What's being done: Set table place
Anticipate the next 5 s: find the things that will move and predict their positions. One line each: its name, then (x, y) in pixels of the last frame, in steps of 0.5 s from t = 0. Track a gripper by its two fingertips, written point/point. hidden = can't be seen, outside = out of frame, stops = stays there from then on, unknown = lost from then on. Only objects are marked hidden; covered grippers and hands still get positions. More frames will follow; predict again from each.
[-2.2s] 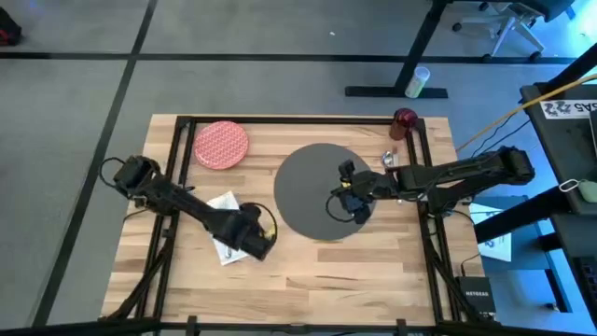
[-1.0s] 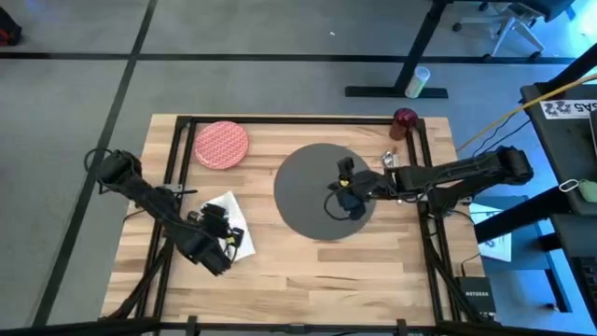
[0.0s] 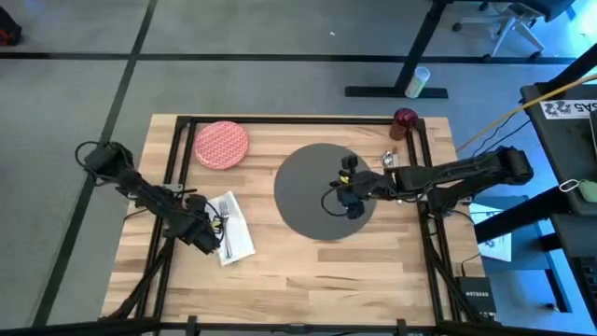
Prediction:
silver fork: (226, 229) (226, 229) (227, 226) (230, 223) (233, 223) stops
left gripper: (215, 229)/(211, 232) (216, 222)/(214, 226) (223, 213)/(221, 217) (233, 208)/(231, 212) (246, 209)/(245, 213) (250, 208)/(248, 213) stops

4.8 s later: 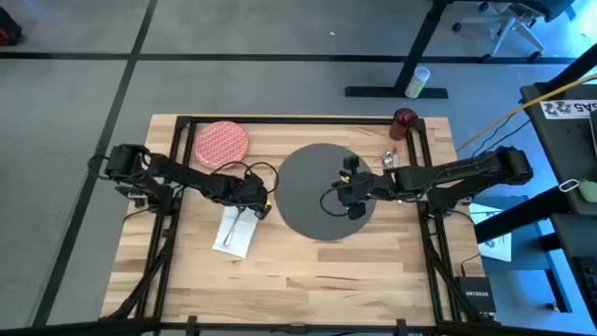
round gray placemat: (326, 191) (326, 191) (326, 191) (326, 191) (326, 191) (326, 191) (325, 192) (323, 196) (321, 200) (321, 201) (317, 205)
left gripper: (255, 205)/(253, 210) (246, 207)/(244, 212) (235, 217)/(232, 221) (221, 240)/(218, 244) (215, 250)/(212, 254) (221, 255)/(217, 259) (224, 257)/(220, 261) (240, 250)/(237, 255) (263, 231)/(261, 236) (277, 225)/(275, 229) (274, 231)/(272, 235)
right gripper: (345, 183)/(347, 189) (346, 191)/(348, 197) (348, 203)/(350, 209) (348, 215)/(350, 220) (346, 217)/(348, 222) (346, 217)/(348, 222) (344, 219)/(346, 224) (337, 225)/(339, 231) (330, 229)/(332, 235) (330, 228)/(332, 234) (332, 222)/(334, 230)

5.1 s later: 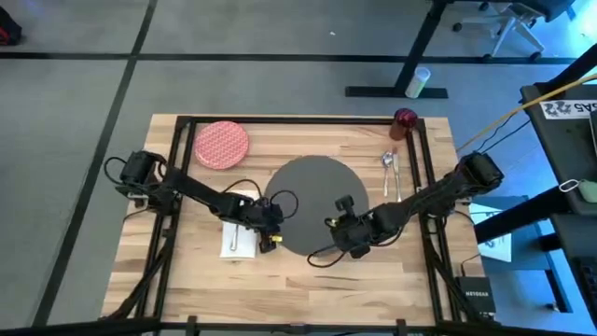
left gripper: (272, 232)/(271, 237) (273, 232)/(271, 237) (274, 231)/(272, 235) (277, 226)/(275, 230) (281, 221)/(279, 226) stops
right gripper: (332, 221)/(335, 229) (338, 213)/(341, 222) (346, 204)/(349, 213) (362, 187)/(367, 196) (378, 170)/(384, 180) (385, 163)/(392, 171) (386, 163)/(396, 168) (388, 162)/(399, 164) stops

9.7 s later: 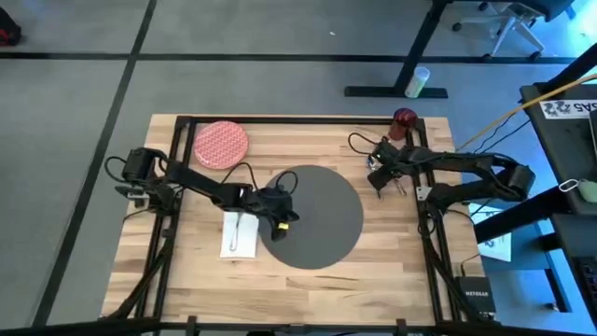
silver knife: (391, 171) (390, 170) (387, 169) (380, 170) (367, 183) (350, 201) (334, 212) (336, 214) stops
right gripper: (380, 164)/(391, 163) (382, 163)/(388, 162) (381, 163)/(385, 161) (376, 167)/(380, 165) (365, 179)/(368, 178) (348, 196)/(351, 195) (332, 208)/(336, 207) (334, 210)/(338, 209) (336, 209)/(341, 208) (338, 207)/(346, 205) (352, 194)/(361, 193)

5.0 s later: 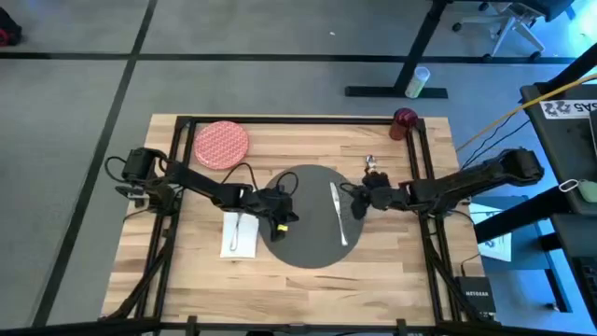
silver spoon: (375, 176) (375, 176) (375, 176) (375, 176) (376, 176) (369, 184) (362, 191) (355, 199) (350, 211) stops
right gripper: (352, 194)/(361, 193) (362, 179)/(372, 178) (367, 170)/(378, 169) (368, 170)/(379, 168) (372, 170)/(376, 169) (366, 177)/(369, 176) (359, 185)/(363, 184) (352, 192)/(356, 191) (347, 203)/(351, 202) stops

